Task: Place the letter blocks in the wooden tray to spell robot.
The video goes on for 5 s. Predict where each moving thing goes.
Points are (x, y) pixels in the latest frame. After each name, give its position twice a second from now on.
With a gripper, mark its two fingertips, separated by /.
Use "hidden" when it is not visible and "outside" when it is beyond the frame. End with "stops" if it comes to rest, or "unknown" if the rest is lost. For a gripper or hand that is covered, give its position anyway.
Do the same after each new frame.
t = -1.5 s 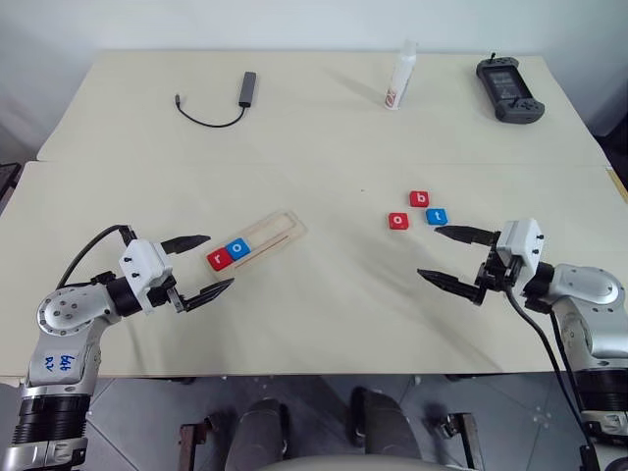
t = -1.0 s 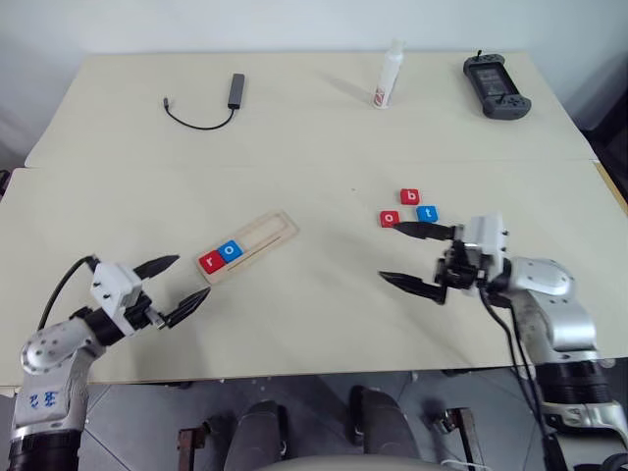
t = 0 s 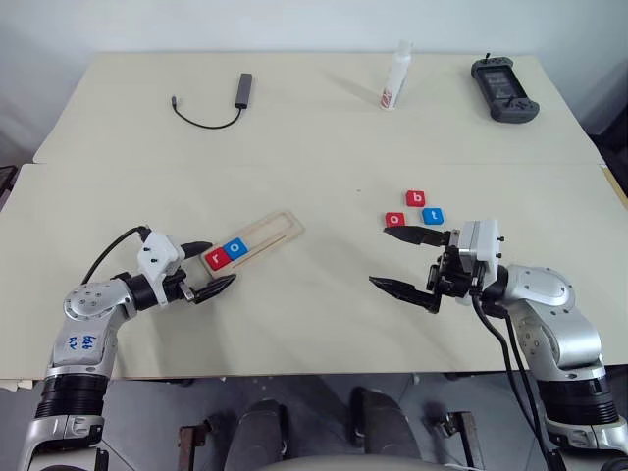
wooden tray: (252, 245) (294, 259) (337, 273) (357, 278) (354, 277) (351, 277) (349, 277) (348, 277) (344, 277) (345, 277) (349, 277)
red letter r block: (217, 259) (257, 264) (296, 270) (320, 274) (319, 273) (315, 274) stops
blue letter o block: (235, 249) (276, 259) (317, 269) (341, 274) (339, 273) (335, 274) stops
red letter b block: (415, 198) (420, 199) (426, 200) (427, 201) (426, 200) (421, 199) (418, 198) (418, 198) (416, 195) (428, 177) (438, 249)
left gripper: (213, 244)/(237, 275) (256, 249)/(268, 284) (298, 254)/(300, 293) (319, 257)/(319, 298) (255, 239)/(266, 282) (252, 236)/(269, 278) (256, 240)/(275, 282) (261, 241)/(280, 284) (265, 242)/(284, 285) (277, 244)/(294, 289) (290, 247)/(303, 293)
right gripper: (383, 230)/(369, 278) (404, 240)/(388, 286) (425, 250)/(407, 294) (463, 273)/(438, 314) (535, 287)/(494, 314) (473, 199)/(440, 226) (447, 193)/(417, 217) (429, 190)/(399, 209) (425, 190)/(407, 202) (436, 174)/(422, 186) (447, 248)/(430, 259)

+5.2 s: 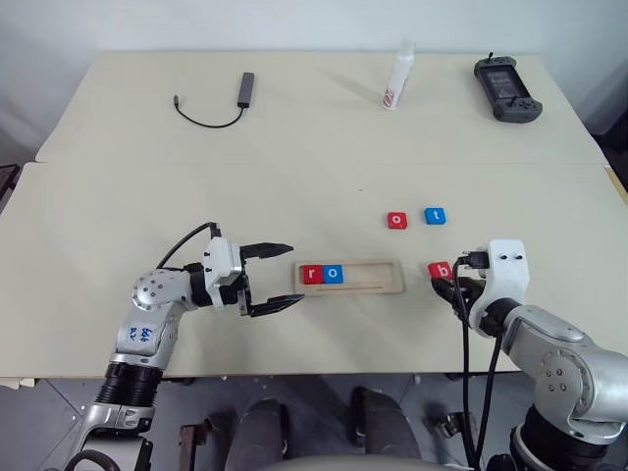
red letter b block: (440, 271) (439, 272) (438, 274) (426, 273) (395, 273) (363, 273) (353, 272) (354, 272) (360, 272) (364, 273) (357, 273)
right gripper: (449, 269)/(431, 281) (446, 267)/(435, 283) (443, 264)/(439, 286) (432, 262)/(432, 284) (401, 262)/(401, 283) (369, 261)/(371, 283) (358, 253)/(360, 284) (357, 248)/(359, 274) (360, 256)/(361, 270) (367, 264)/(367, 268) (374, 269)/(374, 272)

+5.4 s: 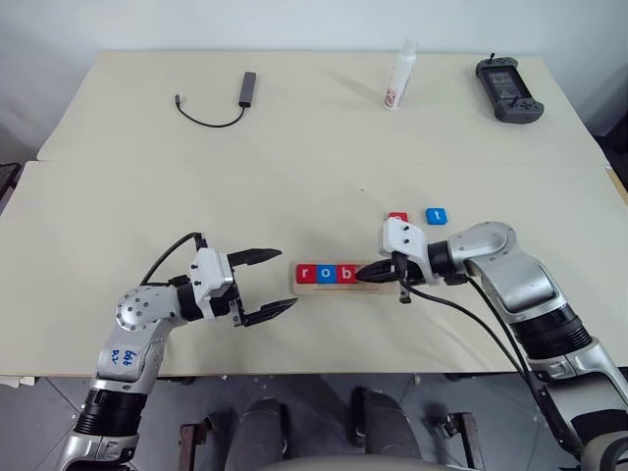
red letter o block: (397, 221) (400, 221) (401, 221) (397, 220) (398, 221) (396, 220) (399, 225) (418, 249) (436, 273) (441, 279) (438, 279)
left gripper: (283, 252)/(298, 299) (282, 247)/(297, 293) (281, 241)/(296, 287) (281, 241)/(296, 287) (278, 243)/(296, 289) (279, 244)/(297, 290) (281, 245)/(299, 292) (287, 249)/(302, 296) (294, 252)/(305, 300) stops
right gripper: (355, 274)/(355, 278) (418, 262)/(401, 280) (480, 245)/(446, 275) (465, 217)/(431, 241) (454, 199)/(418, 219) (426, 206)/(395, 220) (409, 217)/(384, 228) (425, 241)/(398, 253) (441, 265)/(412, 278) (450, 267)/(430, 296) (442, 264)/(438, 298)

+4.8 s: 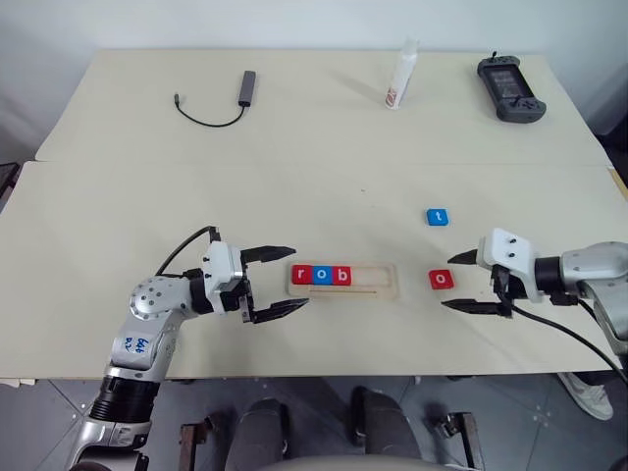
red letter o block: (441, 280) (434, 279) (370, 266) (366, 267) (365, 272) (365, 276) (365, 279) stops
blue letter t block: (438, 217) (433, 215) (441, 217) (437, 216) (438, 216) (440, 217) (443, 218) (439, 217) (433, 215) (437, 221) (438, 244)
right gripper: (447, 261)/(441, 303) (435, 269)/(434, 289) (372, 255)/(372, 278) (367, 256)/(366, 279) (366, 250)/(367, 290) (386, 246)/(384, 276) (405, 242)/(401, 263) (489, 256)/(457, 280) (480, 235)/(444, 255) (448, 217)/(415, 228) (451, 237)/(417, 244)

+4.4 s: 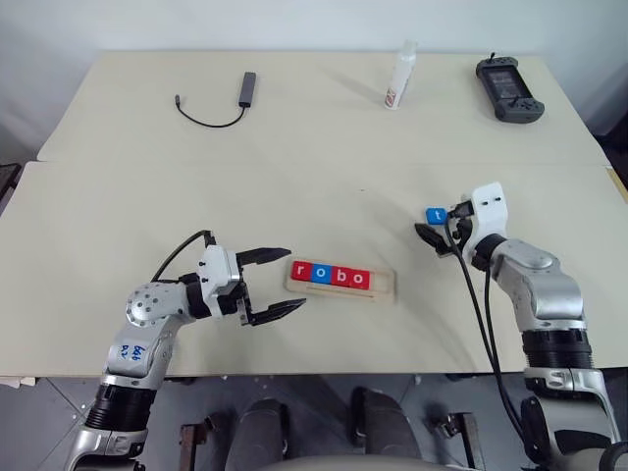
blue letter t block: (437, 216) (438, 239) (439, 263) (439, 282) (437, 281) (417, 273) (390, 271) (388, 278) stops
left gripper: (291, 252)/(306, 299) (296, 254)/(309, 302) (301, 256)/(312, 306) (305, 257)/(315, 308) (304, 256)/(314, 308) (300, 256)/(312, 307) (296, 258)/(310, 309) (293, 259)/(307, 309) (290, 258)/(305, 308) (288, 257)/(302, 306) (285, 255)/(299, 303)
right gripper: (447, 213)/(414, 225) (450, 233)/(417, 240) (453, 253)/(419, 256) (458, 265)/(427, 277) (449, 262)/(435, 291) (420, 260)/(414, 283) (392, 261)/(387, 282) (390, 267)/(386, 289) (395, 266)/(392, 288) (404, 263)/(399, 287) (413, 261)/(407, 286)

